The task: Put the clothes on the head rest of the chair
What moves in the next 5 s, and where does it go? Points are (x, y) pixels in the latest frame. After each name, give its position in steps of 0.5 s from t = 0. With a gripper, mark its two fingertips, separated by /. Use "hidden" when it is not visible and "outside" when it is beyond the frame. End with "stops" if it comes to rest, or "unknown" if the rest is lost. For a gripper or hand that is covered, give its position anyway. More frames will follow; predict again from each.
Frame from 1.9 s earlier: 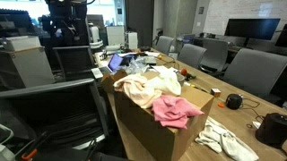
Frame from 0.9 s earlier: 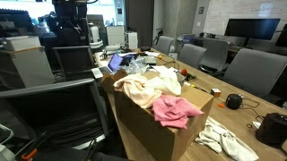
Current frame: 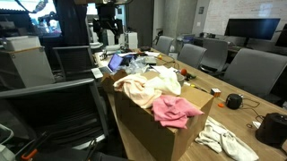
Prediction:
peach cloth: (137, 89) (137, 89) (137, 89) (137, 90) (136, 91) (136, 91) (134, 89) (124, 75) (109, 58) (92, 52) (73, 51)
gripper: (117, 45)/(102, 43) (131, 59)/(118, 56) (140, 69)/(129, 64) (140, 81)/(130, 76) (137, 89)/(128, 84) (134, 91)/(128, 87) (131, 86)/(129, 85) (123, 66)/(121, 65) (108, 45)/(106, 44) (88, 37)/(85, 37) (66, 38)/(63, 39)

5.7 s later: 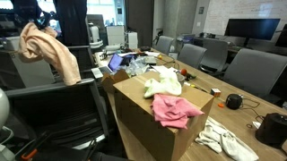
peach cloth: (48, 50) (44, 57) (41, 64) (40, 69) (46, 72) (52, 74) (54, 76) (55, 78) stops
gripper: (44, 39)/(40, 40) (32, 41)/(28, 42) (31, 53)/(26, 54) (36, 61)/(32, 62) (50, 64)/(46, 65) (55, 67)/(52, 67) (56, 70)/(52, 70) (61, 68)/(49, 69) (66, 66)/(46, 67) (76, 56)/(58, 56) (95, 42)/(80, 39)

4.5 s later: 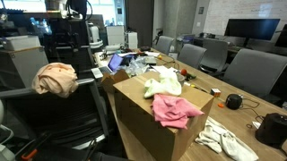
gripper: (75, 57)/(56, 57) (94, 42)/(78, 39) (117, 45)/(104, 40) (137, 53)/(125, 47) (148, 69)/(136, 61) (154, 82)/(144, 73) (153, 92)/(144, 82) (154, 104)/(147, 93) (158, 109)/(152, 97) (154, 112)/(149, 99) (153, 114)/(148, 101)

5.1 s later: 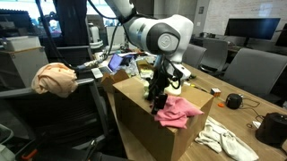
pink cloth: (175, 111) (176, 112) (178, 112) (178, 109) (178, 105) (176, 72) (157, 42) (136, 31) (112, 27) (87, 25) (60, 27)
gripper: (154, 114)/(149, 102) (164, 116)/(160, 104) (166, 114)/(164, 106) (165, 111)/(164, 109) (166, 102)/(166, 101) (169, 66)/(168, 66) (148, 34)/(148, 33) (129, 21)/(128, 21) (111, 14)/(110, 14) (86, 12)/(84, 12) (61, 14)/(59, 14)

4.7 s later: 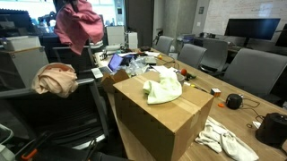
pink cloth: (79, 25) (52, 28) (35, 32) (28, 36) (25, 39) (24, 42) (26, 48) (29, 54) (31, 56) (37, 62) (39, 65)
gripper: (77, 13)/(75, 13) (54, 16)/(51, 15) (40, 18)/(37, 18) (32, 23)/(29, 23) (26, 28)/(23, 28) (27, 30)/(24, 30) (32, 36)/(29, 36) (31, 43)/(28, 43) (34, 45)/(32, 45) (42, 51)/(40, 51) (44, 53)/(42, 54)

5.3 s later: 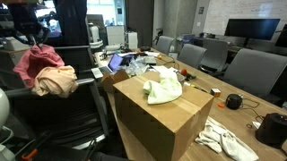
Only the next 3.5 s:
pink cloth: (38, 65) (32, 70) (24, 79) (17, 81) (16, 81) (17, 88) stops
gripper: (42, 53)/(39, 54) (36, 59)/(34, 59) (23, 70)/(20, 71) (8, 73)/(5, 74) (9, 72)/(7, 73) (16, 68)/(2, 73) (24, 62)/outside (51, 49)/(29, 54)

